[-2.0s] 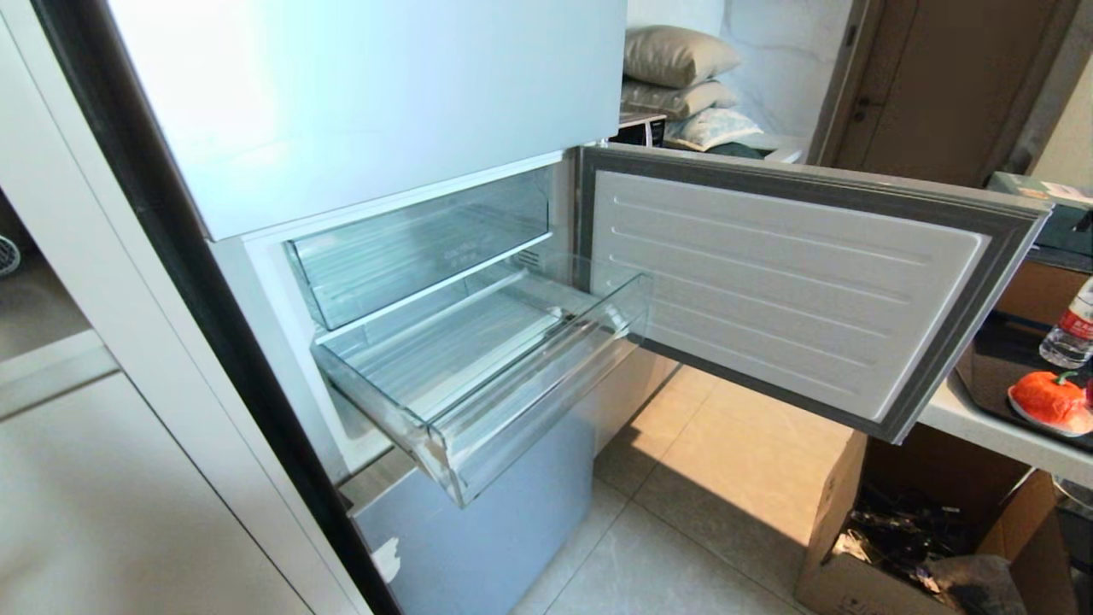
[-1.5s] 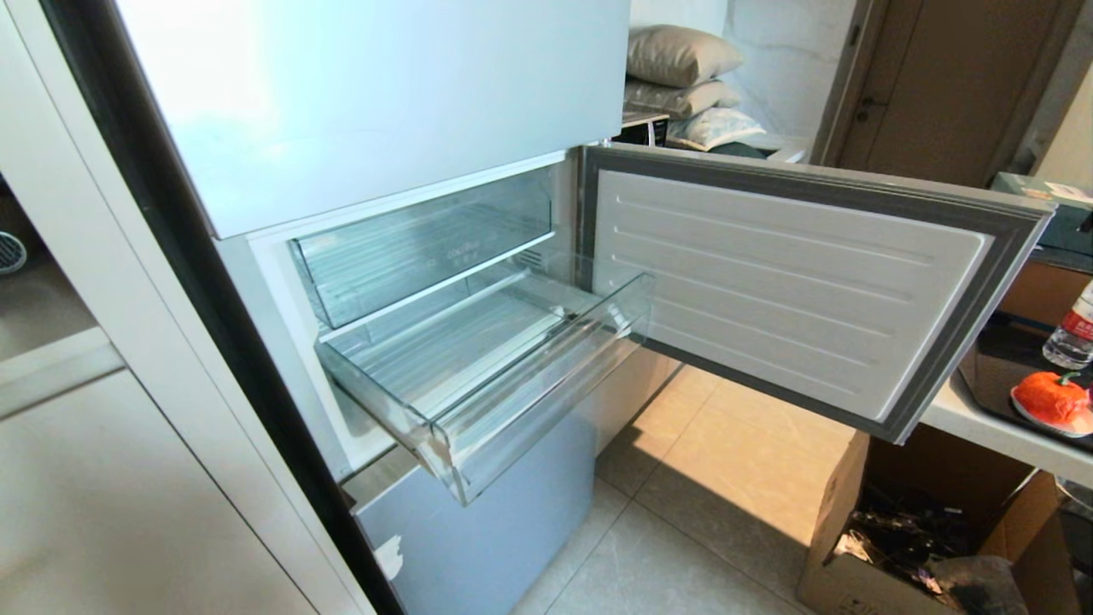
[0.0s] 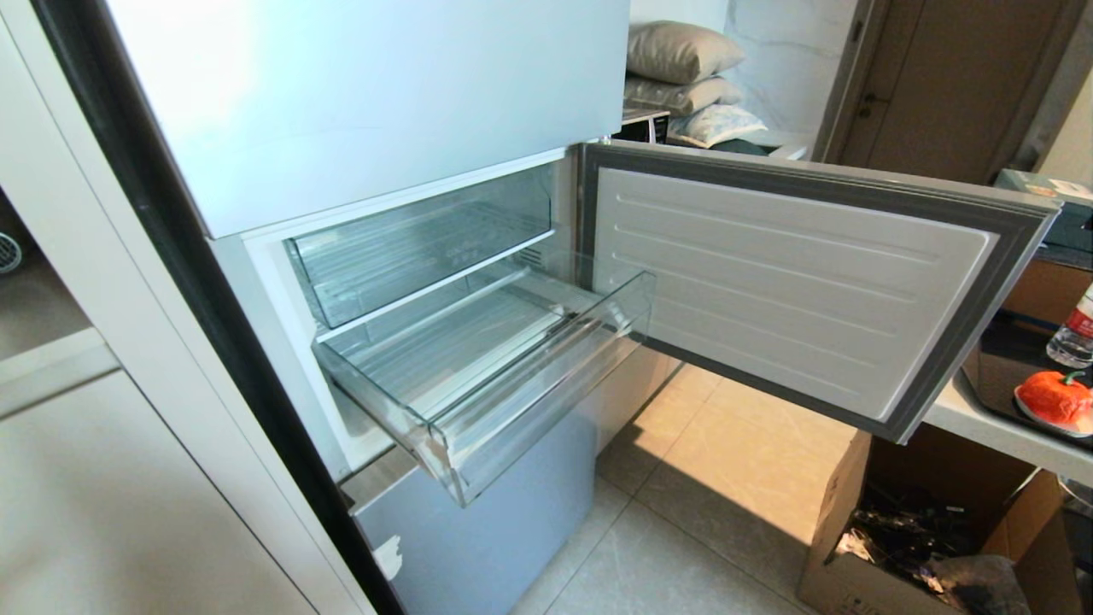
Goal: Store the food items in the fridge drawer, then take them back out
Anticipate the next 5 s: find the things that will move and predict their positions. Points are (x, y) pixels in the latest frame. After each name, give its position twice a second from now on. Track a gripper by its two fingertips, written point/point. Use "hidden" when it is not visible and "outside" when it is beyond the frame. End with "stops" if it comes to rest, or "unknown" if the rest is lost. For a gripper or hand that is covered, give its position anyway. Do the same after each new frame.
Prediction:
red pomegranate: hidden hidden hidden hidden hidden hidden hidden (1091, 422) (1083, 499) hidden hidden
robot's right gripper: outside outside outside outside outside outside outside outside (1049, 613)/outside outside outside

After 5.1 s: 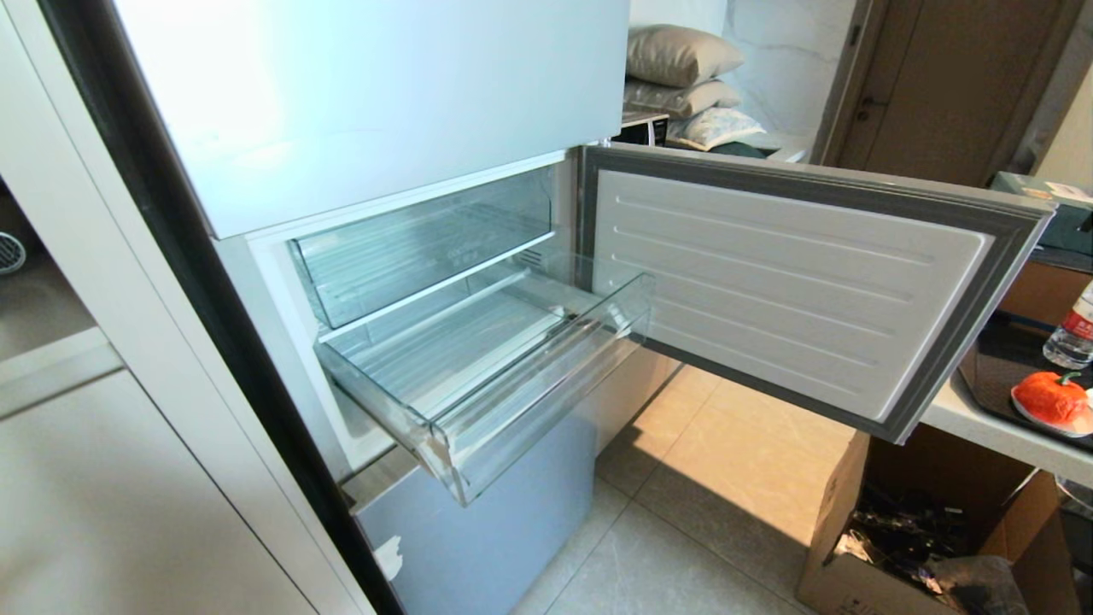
red pomegranate: hidden hidden hidden hidden (1078, 519) (981, 407) (877, 332) (873, 335) (871, 343) (859, 345) (854, 352)
clear plastic fridge drawer: (485, 362) (575, 364) (718, 378) (804, 389) (844, 395) stops
robot's right gripper: outside outside outside outside (1071, 535)/outside (909, 348)/(974, 347) (845, 317)/(900, 319) (843, 319)/(893, 323) (838, 328)/(886, 330) (827, 327)/(872, 329) (815, 328)/(872, 330)

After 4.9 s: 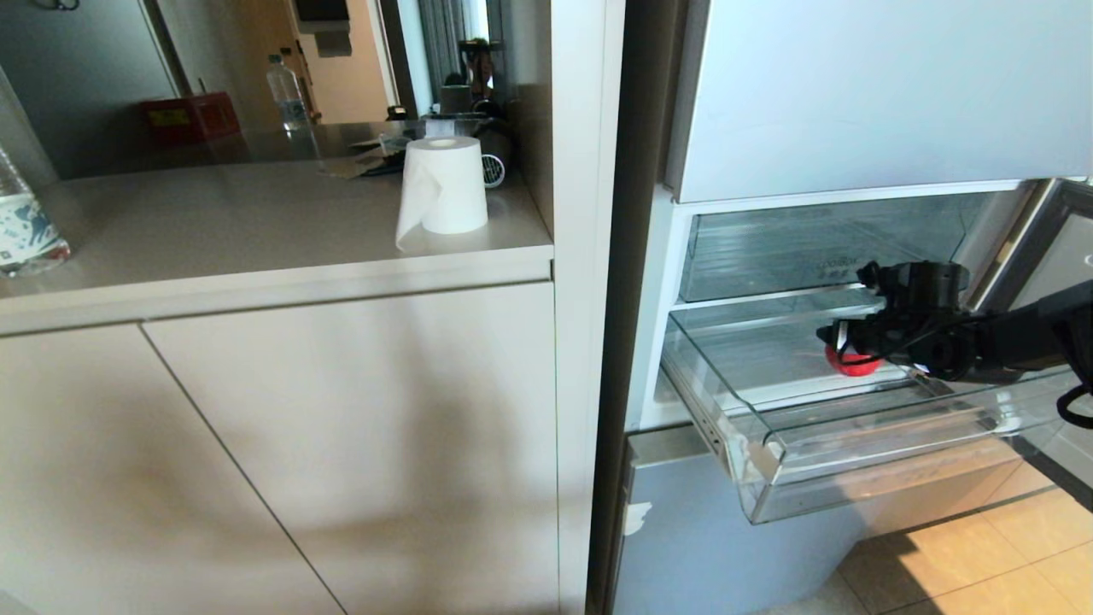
red pomegranate: (854, 352) (857, 352) (856, 350) (852, 350) (850, 350) (850, 350) (850, 350) (738, 332) (625, 314) (570, 313) (536, 313)
clear plastic fridge drawer: (849, 396) (849, 396) (849, 396) (849, 396) (849, 396) (849, 396) (849, 396) (729, 381) (610, 366) (549, 365) (512, 364)
robot's right gripper: (816, 327)/(871, 330) (818, 316)/(881, 319) (853, 300)/(924, 303) (1017, 306)/(1022, 306) outside outside outside outside outside outside outside

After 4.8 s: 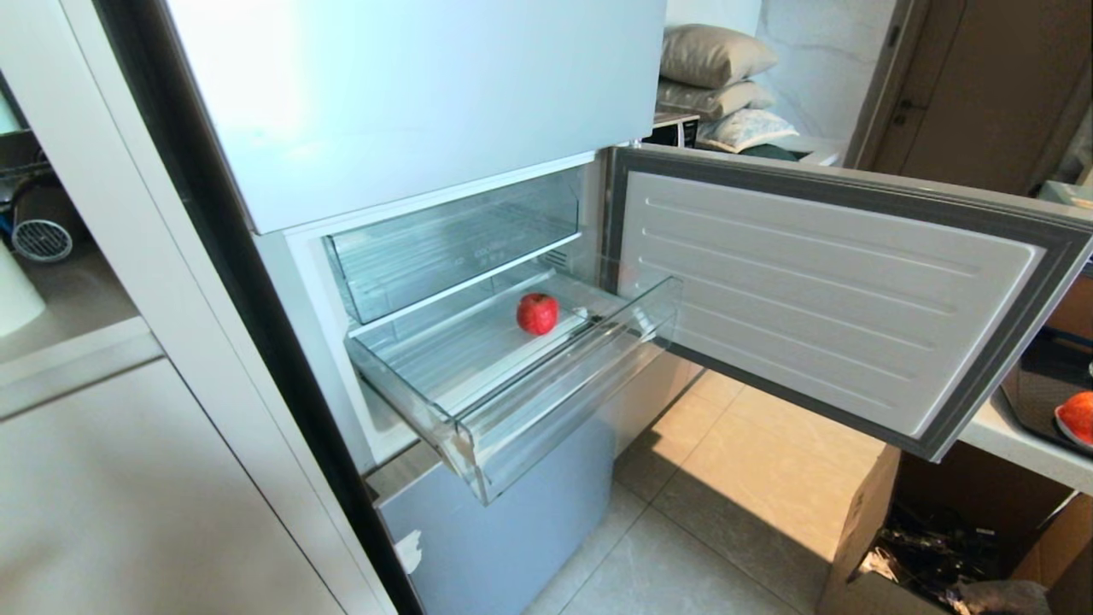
robot's right gripper: outside outside outside outside outside (1073, 379)/outside (1062, 387)/outside (1057, 390)/outside (1062, 397)/outside (1085, 393)/outside outside

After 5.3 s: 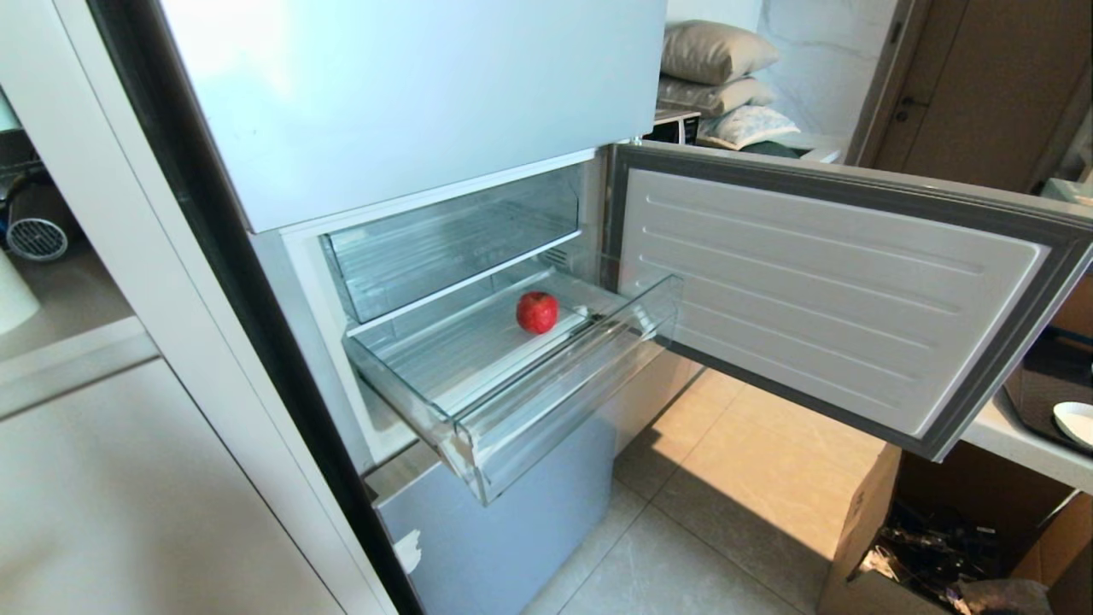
red pomegranate: (536, 313) (534, 313) (532, 314) (571, 315) (673, 318) (729, 328) (786, 337) (816, 342) (816, 342) (816, 342) hidden
small orange pumpkin: hidden hidden hidden hidden hidden hidden hidden (894, 362) (800, 355) (763, 362) (744, 369)
clear plastic fridge drawer: (512, 364) (510, 365) (507, 365) (549, 367) (661, 371) (721, 379) (781, 387) (813, 391) (813, 391) (814, 392) (820, 398)
robot's right gripper: outside (1033, 578)/outside outside outside outside outside (1040, 509)/outside (851, 327)/(904, 327) (772, 347)/(816, 345) (740, 355)/(779, 353) (721, 363)/(758, 361)

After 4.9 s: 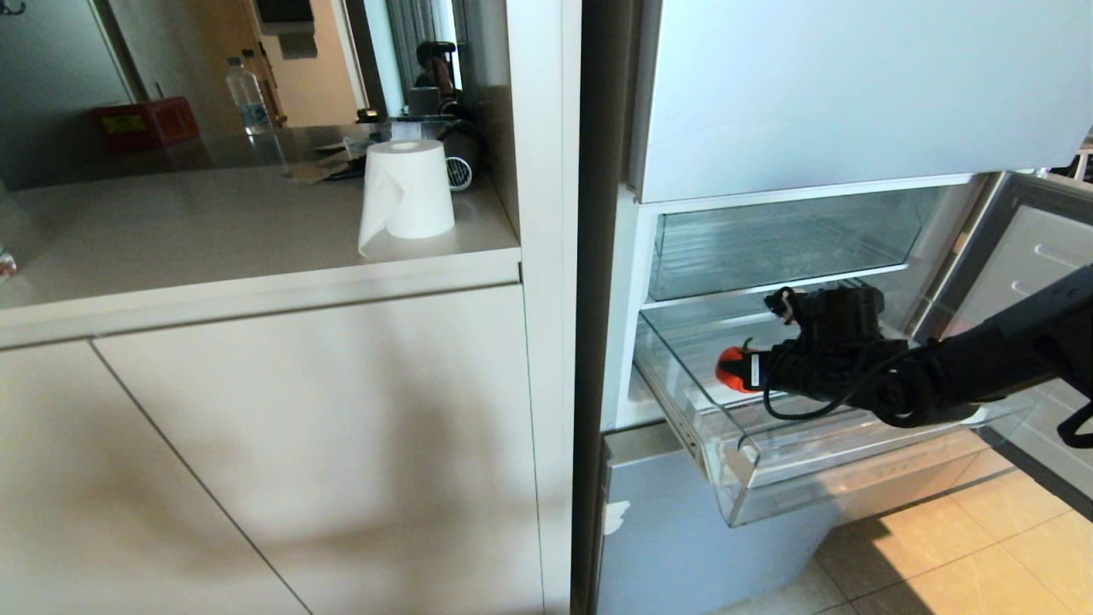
red pomegranate: hidden hidden hidden (820, 343) (820, 343) (820, 343) (820, 343) (793, 322) (759, 297) (739, 285) (738, 285)
small orange pumpkin: (745, 369) (740, 370) (738, 374) (738, 374) (738, 374) (738, 374) (738, 374) (711, 349) (681, 321) (668, 307) (668, 307)
clear plastic fridge drawer: (820, 398) (821, 398) (818, 395) (818, 395) (818, 395) (818, 395) (818, 395) (793, 365) (766, 334) (753, 319) (753, 319)
robot's right gripper: (723, 361)/(759, 360) (714, 358)/(761, 357) (718, 328)/(773, 327) (799, 308)/(819, 308) (990, 466)/(993, 466) (974, 574)/(976, 574) (866, 478)/(868, 477) (806, 412)/(808, 412) (751, 359)/(752, 359) (751, 357)/(753, 357) (968, 397)/(970, 397)

